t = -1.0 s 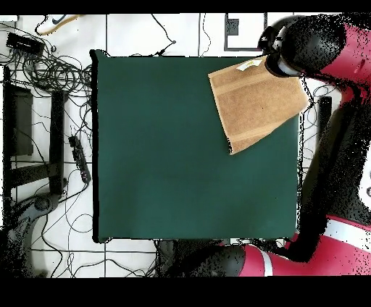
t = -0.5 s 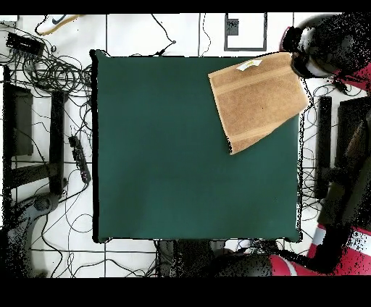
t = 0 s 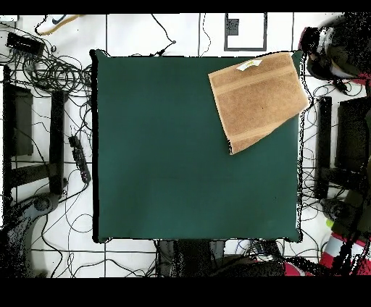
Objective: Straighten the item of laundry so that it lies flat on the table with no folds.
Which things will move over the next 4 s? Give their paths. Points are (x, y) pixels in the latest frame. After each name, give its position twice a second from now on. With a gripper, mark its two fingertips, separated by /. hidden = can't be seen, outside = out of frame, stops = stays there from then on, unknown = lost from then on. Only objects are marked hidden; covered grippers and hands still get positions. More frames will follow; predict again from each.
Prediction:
gripper: (328, 39)/(347, 42) (318, 45)/(336, 47) (304, 58)/(321, 59) (288, 71)/(303, 72) (275, 81)/(289, 82) (267, 88)/(281, 89) (263, 90)/(276, 91) (243, 92)/(256, 92) (221, 96)/(233, 95)

